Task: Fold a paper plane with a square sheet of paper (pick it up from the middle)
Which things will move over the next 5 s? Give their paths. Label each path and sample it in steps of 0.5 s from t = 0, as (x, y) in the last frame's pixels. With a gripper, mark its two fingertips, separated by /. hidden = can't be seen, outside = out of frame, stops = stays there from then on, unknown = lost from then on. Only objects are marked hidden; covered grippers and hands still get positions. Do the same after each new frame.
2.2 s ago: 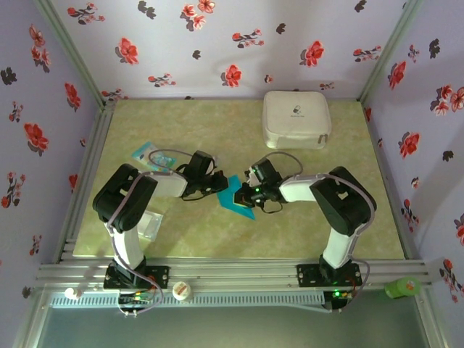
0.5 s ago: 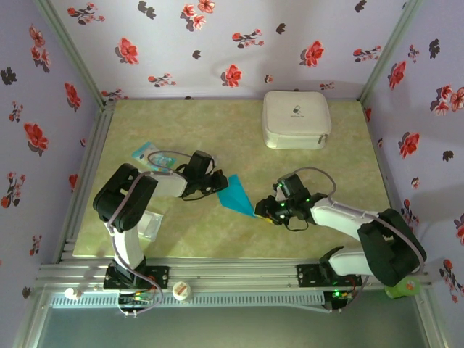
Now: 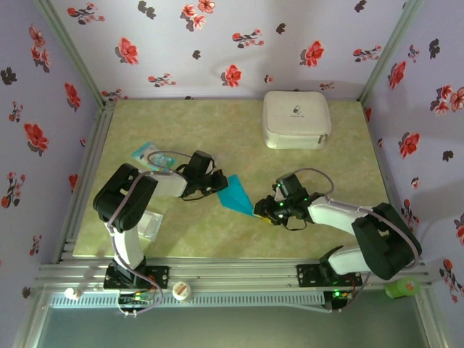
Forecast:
robot's left gripper: (227, 184)/(227, 184) (227, 184)/(227, 184) (227, 184)/(227, 184) (226, 184)/(227, 184) (234, 184)/(235, 184) (227, 187)/(228, 186) (215, 178)/(216, 177) (241, 184)/(242, 184) (240, 193)/(241, 193) stops
robot's right gripper: (255, 213)/(261, 217) (254, 211)/(260, 215) (240, 198)/(241, 198) (241, 205)/(242, 205) (242, 205)/(242, 206) (243, 205)/(243, 205) (243, 205)/(243, 205) (243, 205)/(243, 205) (244, 207)/(245, 207) (255, 220)/(256, 221) (259, 218)/(264, 222)

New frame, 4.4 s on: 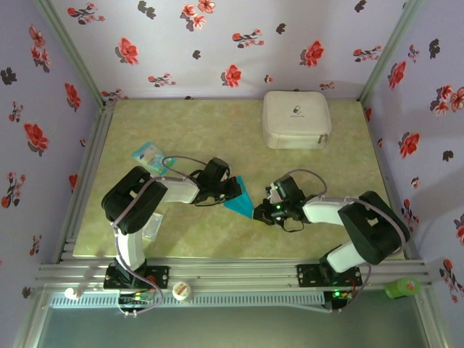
blue folded paper sheet: (237, 197) (237, 197) (237, 196) (236, 196) (236, 196) (237, 195) (238, 192) (249, 182) (270, 164) (264, 175) (248, 187)
robot's left gripper: (240, 192)/(241, 192) (239, 191)/(240, 191) (239, 191)/(239, 191) (239, 191)/(239, 191) (239, 191)/(239, 191) (238, 191)/(240, 191) (235, 183)/(238, 182) (218, 166)/(223, 166) (203, 167)/(209, 166) (194, 171)/(200, 169) (188, 170)/(194, 168)
robot's right gripper: (253, 218)/(254, 219) (259, 219)/(265, 222) (255, 215)/(260, 219) (254, 214)/(258, 218) (252, 211)/(256, 214) (251, 207)/(254, 208) (253, 203)/(253, 204) (264, 192)/(264, 192) (282, 180)/(282, 180) (272, 187)/(272, 187) (253, 205)/(254, 205)

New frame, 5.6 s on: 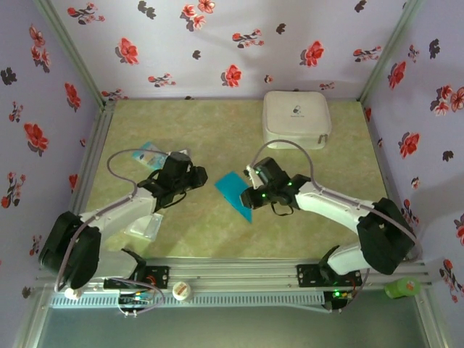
blue folded paper sheet: (235, 194) (235, 194) (239, 193) (245, 192) (248, 193) stops
robot's left gripper: (199, 175)/(204, 173) (211, 177)/(215, 176) (224, 178)/(227, 177) (238, 186)/(240, 185) (241, 188)/(241, 188) (243, 189)/(243, 189) stops
robot's right gripper: (244, 200)/(248, 198) (243, 205)/(244, 205) (245, 207)/(246, 208) (248, 206)/(248, 206) (249, 201)/(253, 204) (265, 188)/(270, 192) (264, 191)/(269, 196) (262, 190)/(267, 195) (260, 189)/(264, 194) (258, 186)/(261, 190) (260, 191)/(260, 192)

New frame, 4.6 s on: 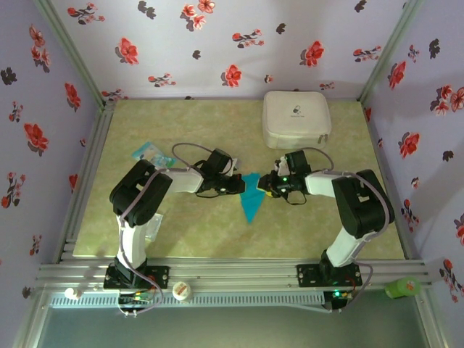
robot's left gripper: (245, 190)/(245, 190) (242, 190)/(245, 189) (243, 185)/(245, 184) (246, 187)/(247, 187) (246, 188)/(247, 188) (246, 189)/(248, 188) (249, 190)/(254, 190) (250, 196)/(258, 201) (248, 194)/(258, 202) (244, 200)/(254, 208) (246, 197)/(254, 205)

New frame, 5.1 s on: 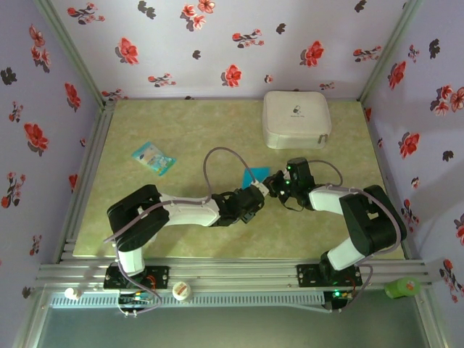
robot's left gripper: (246, 196)/(254, 204) (249, 196)/(252, 200) (249, 198)/(251, 200) (248, 196)/(252, 201) (250, 197)/(252, 199) (250, 197)/(251, 198) (245, 199)/(245, 200) (245, 198)/(245, 198) (253, 196)/(253, 196) (255, 198)/(255, 198) (253, 203)/(253, 203)
robot's right gripper: (262, 185)/(262, 185) (261, 185)/(261, 185) (261, 184)/(261, 185) (261, 185)/(261, 185) (261, 185)/(261, 185) (265, 184)/(268, 189) (277, 182)/(282, 188) (275, 183)/(280, 189) (269, 183)/(273, 188) (266, 186)/(267, 186) (269, 180)/(276, 188)

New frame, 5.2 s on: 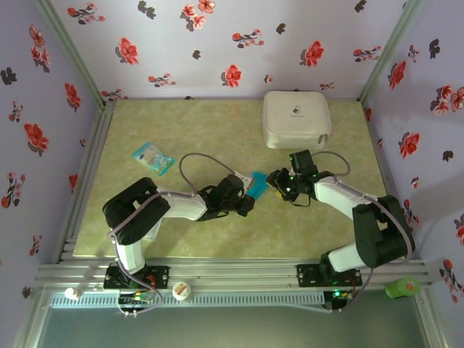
blue folded paper sheet: (254, 189) (257, 189) (257, 188) (256, 188) (256, 188) (256, 189) (259, 190) (262, 191) stops
robot's left gripper: (253, 202)/(254, 202) (254, 202)/(254, 203) (253, 200)/(258, 205) (248, 199)/(253, 205) (249, 199)/(251, 202) (250, 201)/(250, 201) (255, 200)/(255, 200) (261, 199)/(261, 199) stops
robot's right gripper: (268, 182)/(275, 191) (266, 187)/(271, 194) (266, 187)/(266, 187) (265, 186)/(265, 186) (265, 187)/(265, 187) (268, 182)/(273, 188) (279, 182)/(285, 188) (270, 182)/(275, 188) (269, 185)/(273, 189) (271, 188)/(273, 190) (268, 188)/(270, 190)

